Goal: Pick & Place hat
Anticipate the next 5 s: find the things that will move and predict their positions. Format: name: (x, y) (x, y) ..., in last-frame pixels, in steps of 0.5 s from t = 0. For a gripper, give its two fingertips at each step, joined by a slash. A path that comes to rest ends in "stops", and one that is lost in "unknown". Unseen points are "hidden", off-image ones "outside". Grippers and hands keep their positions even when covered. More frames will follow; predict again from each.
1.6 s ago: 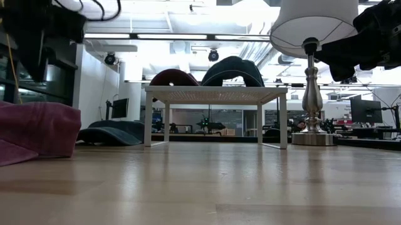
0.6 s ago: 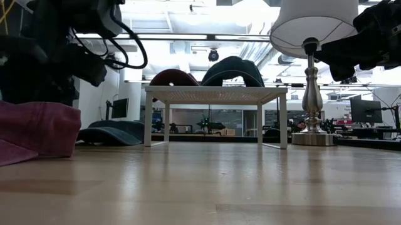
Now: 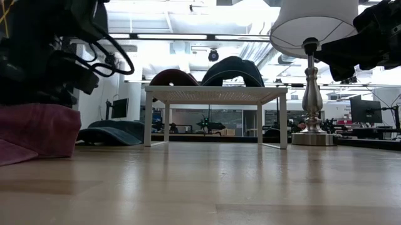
maroon baseball cap: (33, 133) (34, 134) (35, 134) (36, 135) (53, 106) (80, 66) (122, 26) (159, 6) (172, 8) (172, 12) (175, 20)
robot's left gripper: (32, 145)/(6, 147) (17, 163)/outside (11, 164)/(4, 167) (8, 144)/(8, 144) (47, 69)/(47, 69) (79, 3)/(79, 3) outside outside outside outside outside

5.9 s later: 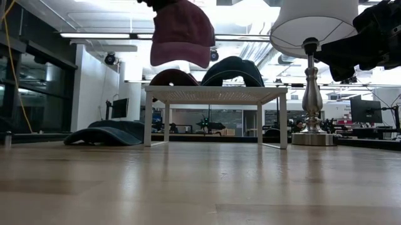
maroon baseball cap: (182, 34) (179, 29) (177, 23) (177, 32) (177, 44) (178, 57) (178, 64) (179, 71) (179, 73) stops
robot's left gripper: (180, 4)/(180, 4) (177, 1)/(177, 1) outside (173, 3)/(173, 2) (177, 16)/(177, 16) (177, 35)/(177, 34) (177, 48)/(178, 47) (181, 63)/(181, 62) (183, 65)/(184, 63) (182, 66)/(184, 63) (183, 53)/(186, 51)

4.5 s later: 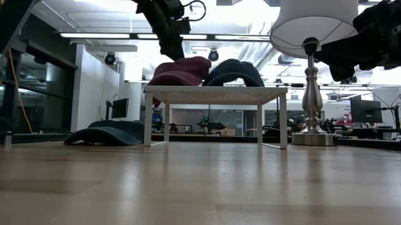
robot's left gripper: (182, 66)/(184, 63) (183, 53)/(186, 51) (169, 43)/(171, 40) (155, 47)/(159, 44) (148, 34)/(152, 30) (124, 44)/(129, 39) (103, 58)/(110, 54) (97, 87)/(107, 85) (99, 107)/(109, 103) (98, 121)/(109, 119) (96, 128)/(107, 127)

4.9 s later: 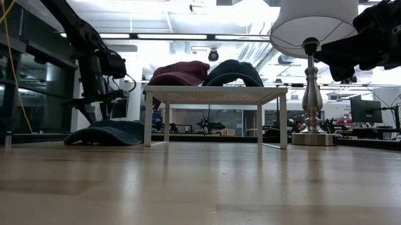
dark teal baseball cap: (108, 133) (108, 133) (108, 133) (106, 134) (106, 134) (104, 134) (100, 126) (97, 117) (96, 103) (109, 68) (121, 33)
robot's left gripper: (96, 128)/(107, 127) (101, 125)/(109, 123) (97, 127)/(105, 126) (90, 140)/(96, 141) (89, 142)/(93, 144) (90, 142)/(91, 142) (86, 123)/(86, 123) (92, 99)/(92, 99) (90, 81)/(90, 81) (86, 42)/(86, 42) outside

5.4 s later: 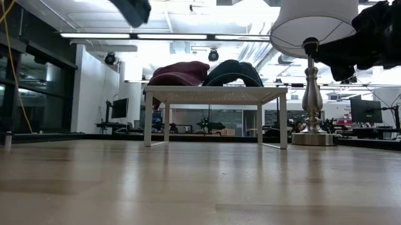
dark teal baseball cap: (130, 5) (143, 3) (155, 3) (167, 3) (178, 3) (183, 3) (184, 4) (185, 4) (189, 2) (187, 3) (183, 4)
robot's right gripper: (317, 49)/(312, 55) (319, 22)/(313, 34) (309, 26)/(306, 37) outside/(276, 9) outside outside outside outside outside outside outside

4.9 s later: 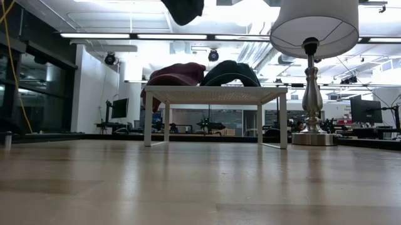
dark teal baseball cap: (183, 4) (185, 4) (191, 4) (200, 3) (207, 4) (215, 5) (220, 14) (222, 15) (225, 11) stops
robot's left gripper: outside outside outside outside outside outside outside (139, 16)/(143, 14) (133, 54)/(133, 54) (133, 89)/(133, 89) (139, 105)/(139, 105)
robot's right gripper: outside outside outside outside outside outside (219, 9)/(219, 9) (221, 12)/(221, 12) (226, 3)/(226, 3) stops

